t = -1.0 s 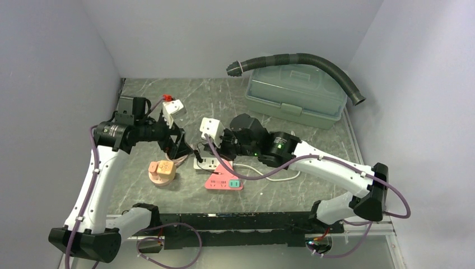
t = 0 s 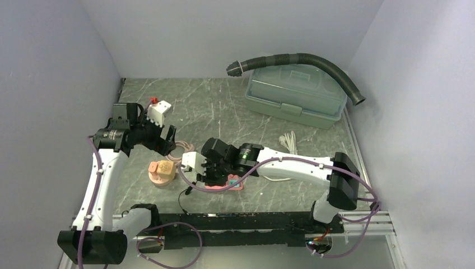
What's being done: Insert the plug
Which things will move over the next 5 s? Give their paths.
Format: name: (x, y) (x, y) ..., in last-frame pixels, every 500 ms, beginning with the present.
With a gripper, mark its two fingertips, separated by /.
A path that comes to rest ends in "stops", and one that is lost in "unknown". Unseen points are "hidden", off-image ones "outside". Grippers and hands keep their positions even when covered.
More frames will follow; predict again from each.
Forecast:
robot's left gripper: (157, 135)/(176, 146) (158, 136)/(176, 147) (159, 136)/(176, 147) (156, 139)/(174, 148) (156, 140)/(174, 148) (156, 140)/(174, 148) (156, 140)/(174, 148) (156, 140)/(175, 148) (173, 142)/(185, 148) (201, 141)/(209, 148) (213, 148)/(217, 152)

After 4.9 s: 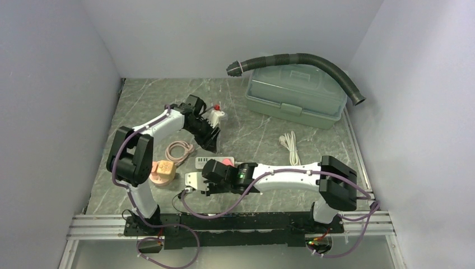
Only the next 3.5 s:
robot's left gripper: (213, 147)/(216, 152) (213, 154)/(216, 158) (206, 135)/(215, 147) (165, 109)/(182, 118) (147, 142)/(165, 143) (152, 140)/(169, 142) (153, 134)/(170, 134) (155, 131)/(174, 133)
robot's right gripper: (215, 185)/(215, 180) (215, 185)/(214, 180) (215, 193)/(215, 170) (235, 135)/(253, 117) (303, 126)/(324, 132) (306, 131)/(327, 136) stops

